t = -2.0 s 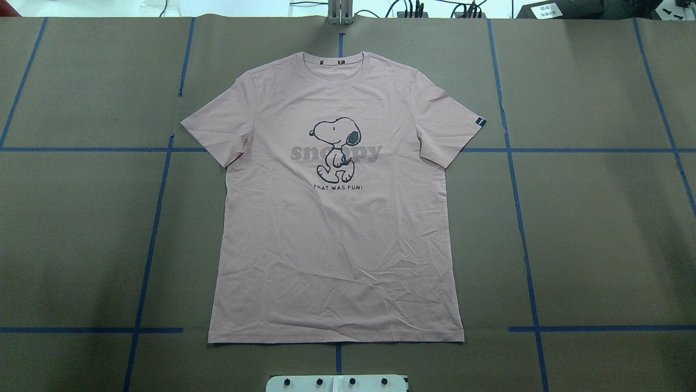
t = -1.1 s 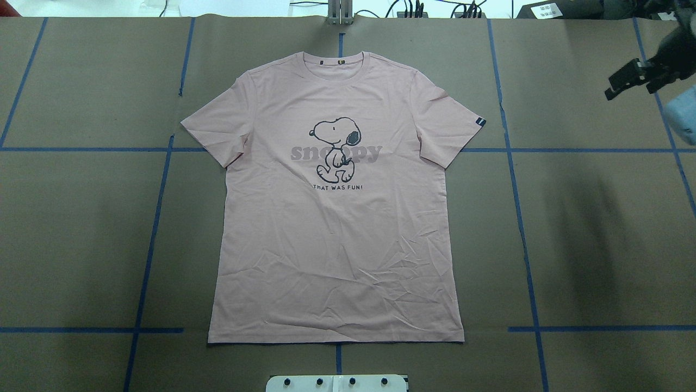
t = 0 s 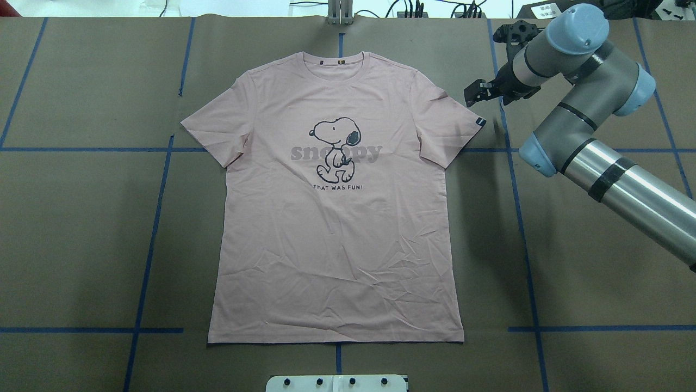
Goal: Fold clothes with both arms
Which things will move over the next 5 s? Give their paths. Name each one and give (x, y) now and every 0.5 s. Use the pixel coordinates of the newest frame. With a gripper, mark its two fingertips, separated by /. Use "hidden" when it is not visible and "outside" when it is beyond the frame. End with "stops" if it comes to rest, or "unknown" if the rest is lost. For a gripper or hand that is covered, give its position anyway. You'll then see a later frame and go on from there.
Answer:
robot's right gripper: (462, 108)/(495, 106) (454, 122)/(486, 118) (460, 120)/(491, 117) (465, 119)/(492, 116) (465, 122)/(489, 120) (470, 122)/(481, 121) (469, 118)/(469, 118) (439, 104)/(440, 104) (386, 97)/(387, 96) (370, 99)/(370, 98) (360, 104)/(371, 103)

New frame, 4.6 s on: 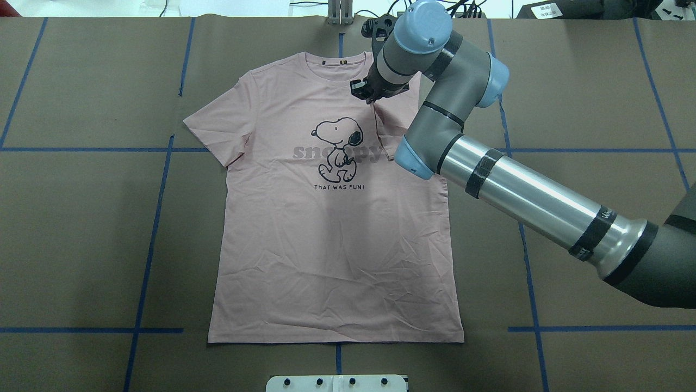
robot's left gripper: outside outside/(4, 68) (73, 72)/(114, 73) (148, 98)/(185, 94) (170, 120)/(205, 118) (173, 124)/(206, 122) (182, 124)/(203, 123) (196, 122)/(196, 122) (234, 106)/(235, 106) (289, 104)/(290, 104) (294, 113)/(309, 108)
robot's right gripper: (368, 101)/(369, 101) (355, 106)/(377, 105) (368, 112)/(408, 113) (404, 115)/(445, 119) (405, 116)/(446, 120) stops

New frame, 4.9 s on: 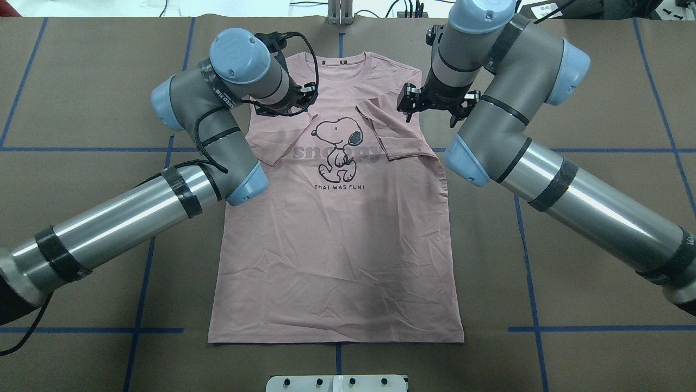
robot's left gripper: (293, 112)/(305, 108) (285, 126)/(321, 115) (227, 162)/(267, 155) (208, 171)/(249, 165) (209, 172)/(250, 166) (210, 172)/(251, 166) (209, 172)/(251, 167) (210, 173)/(251, 167) (201, 201)/(242, 190) (221, 297)/(261, 280) (217, 334)/(257, 315)
robot's right gripper: (408, 120)/(449, 125) (407, 135)/(446, 141) (421, 217)/(461, 226) (426, 301)/(469, 309) (429, 321)/(472, 328) (431, 325)/(471, 331) (443, 329)/(453, 331) (435, 326)/(436, 326) (410, 305)/(411, 305) (409, 295)/(410, 295) (408, 294)/(410, 295)

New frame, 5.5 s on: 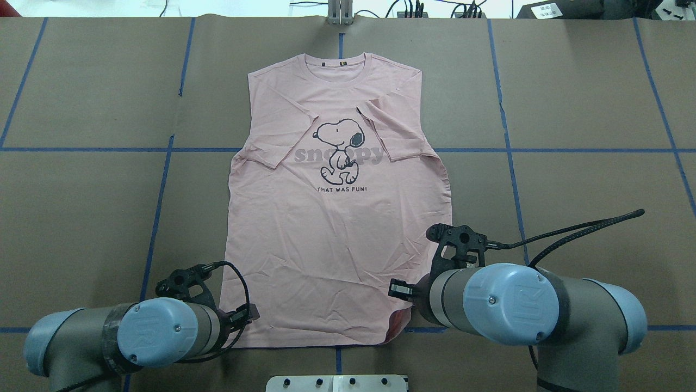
pink Snoopy T-shirt: (336, 207) (336, 207) (336, 207) (335, 209) (330, 228) (326, 250) (323, 240) (323, 201) (320, 187) (316, 180) (316, 176)
robot's left gripper: (209, 337)/(248, 318) (207, 337)/(242, 320) (220, 334)/(234, 327) (227, 333)/(228, 332) (212, 347)/(213, 347) (201, 381)/(202, 381) (194, 341)/(195, 341) (200, 236)/(201, 236) (201, 163)/(202, 162) (194, 148)/(194, 148) (196, 131)/(196, 131)
robot's right gripper: (408, 295)/(410, 295) (409, 294)/(410, 295) (410, 294)/(411, 295) (412, 293)/(414, 293) (435, 304)/(436, 304) (461, 361)/(462, 361) (437, 296)/(438, 296) (429, 189)/(430, 189) (402, 134)/(403, 134) (404, 112)/(405, 112) (401, 98)/(402, 99)

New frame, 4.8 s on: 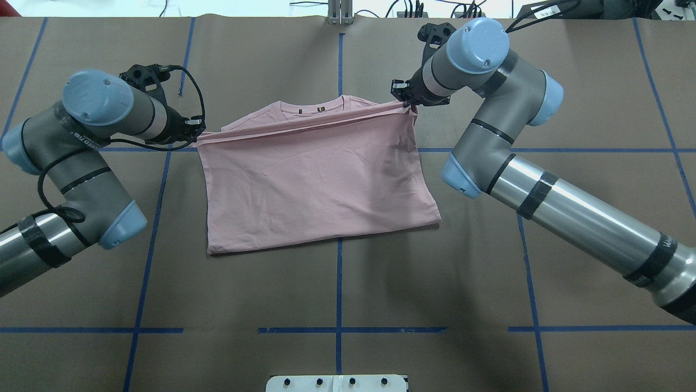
pink Snoopy T-shirt: (315, 176) (316, 175) (317, 173) (318, 172) (318, 172) (318, 172) (318, 172) (318, 172) (319, 173) (320, 174) (344, 197)
robot's left gripper: (194, 138)/(194, 138) (198, 124)/(199, 124) (202, 121)/(202, 121) (197, 122)/(210, 119) (191, 121)/(228, 110) (193, 119)/(232, 106) stops
robot's right gripper: (405, 104)/(406, 104) (399, 97)/(400, 97) (396, 98)/(397, 98) (386, 101)/(408, 103) (392, 129)/(430, 134) (405, 192)/(443, 202) (412, 212)/(450, 221) (418, 216)/(444, 222) (432, 214)/(434, 215) (442, 220)/(443, 220) (492, 287)/(493, 287)

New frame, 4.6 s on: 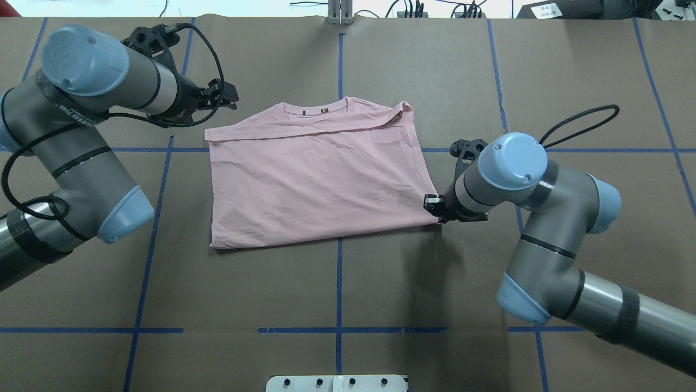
pink Snoopy T-shirt: (321, 174) (353, 207) (386, 240) (410, 264) (410, 264) (410, 264) (410, 264) (395, 256) (379, 240) (355, 206) (345, 190)
robot's left gripper: (195, 120)/(234, 105) (201, 125)/(240, 111) (215, 145)/(254, 132) (256, 252)/(294, 232) (270, 299)/(304, 278) (268, 287)/(298, 268) (275, 274)/(288, 265) (274, 241)/(275, 241) (263, 164)/(263, 164) (277, 96)/(278, 96) (292, 81)/(293, 80)
robot's right gripper: (454, 232)/(455, 233) (504, 319)/(505, 319) (501, 377)/(514, 379) (460, 306)/(501, 317) (449, 269)/(494, 284) (448, 267)/(492, 282) (448, 267)/(492, 282) (447, 267)/(491, 282) (448, 265)/(492, 280) (449, 262)/(493, 277) (444, 254)/(487, 269)

